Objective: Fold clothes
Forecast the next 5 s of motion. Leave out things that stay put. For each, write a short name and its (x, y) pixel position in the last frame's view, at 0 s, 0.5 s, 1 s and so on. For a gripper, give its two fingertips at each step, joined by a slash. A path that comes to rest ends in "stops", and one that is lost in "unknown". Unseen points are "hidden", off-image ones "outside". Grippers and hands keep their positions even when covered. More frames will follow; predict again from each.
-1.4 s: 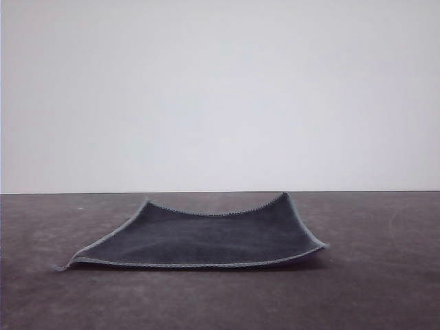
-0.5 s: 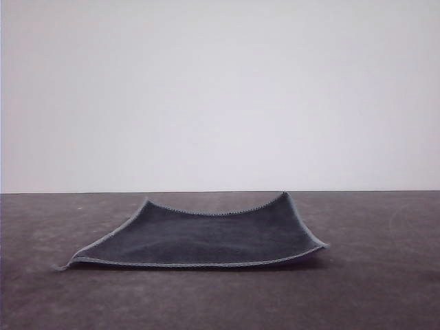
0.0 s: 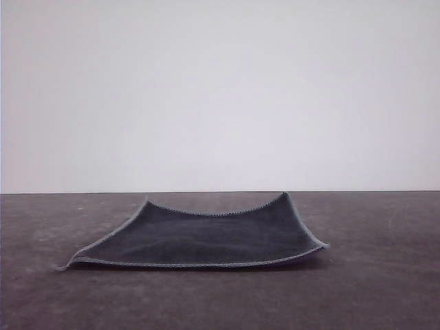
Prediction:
robot's left gripper: outside (50, 77)/(51, 77) (65, 104)/(79, 92) (71, 103)/(88, 86) (109, 167)/(125, 153) (134, 197)/(149, 185) (147, 205)/(161, 193) (148, 210)/(163, 198) (152, 208)/(152, 208) (154, 210)/(154, 210) (146, 221)/(146, 221)
robot's right gripper: outside (376, 73)/(377, 73) (364, 77)/(377, 86) (357, 78)/(382, 96) (314, 147)/(336, 164) (279, 179)/(298, 195) (265, 182)/(284, 199) (263, 192)/(283, 208) (271, 201)/(271, 201) (266, 192)/(266, 192) (273, 201)/(273, 201)

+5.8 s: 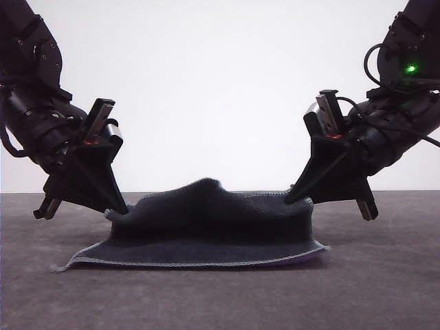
grey and purple cloth: (206, 229) (205, 235) (205, 242) (205, 245) (205, 245) (205, 245) (205, 245) (199, 243) (181, 237) (162, 232) (151, 229)
robot's left gripper: (123, 218)/(123, 218) (112, 219)/(114, 215) (99, 225)/(118, 194) (72, 146)/(88, 121) (45, 114)/(65, 94) stops
robot's right gripper: (285, 202)/(285, 202) (289, 194)/(292, 203) (285, 170)/(302, 214) (320, 82)/(337, 120) (383, 69)/(414, 99) (331, 203)/(364, 235) (284, 216)/(307, 247) (290, 233)/(290, 233) (235, 206)/(235, 206) (144, 208)/(144, 208) (124, 205)/(124, 206)

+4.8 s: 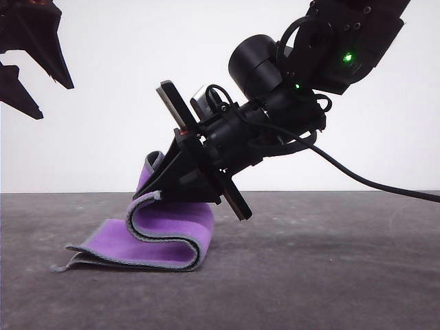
grey and purple cloth: (153, 229) (149, 229) (151, 239) stops
robot's left gripper: (47, 114)/(67, 94) (47, 114)/(67, 94) (47, 114)/(67, 94) (27, 115)/(48, 96) (6, 116)/(28, 98) (18, 107)/(18, 107) (23, 107)/(23, 107) (11, 91)/(12, 91) outside outside outside
robot's right gripper: (129, 200)/(130, 200) (121, 201)/(121, 201) (102, 173)/(125, 209) (185, 148)/(209, 175) (377, 90)/(404, 101) (418, 84)/(419, 84) stops

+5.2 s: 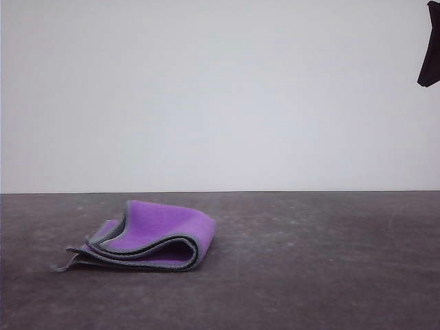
robot's right gripper: (417, 83)/(418, 84) (417, 82)/(418, 82) outside outside outside outside stops

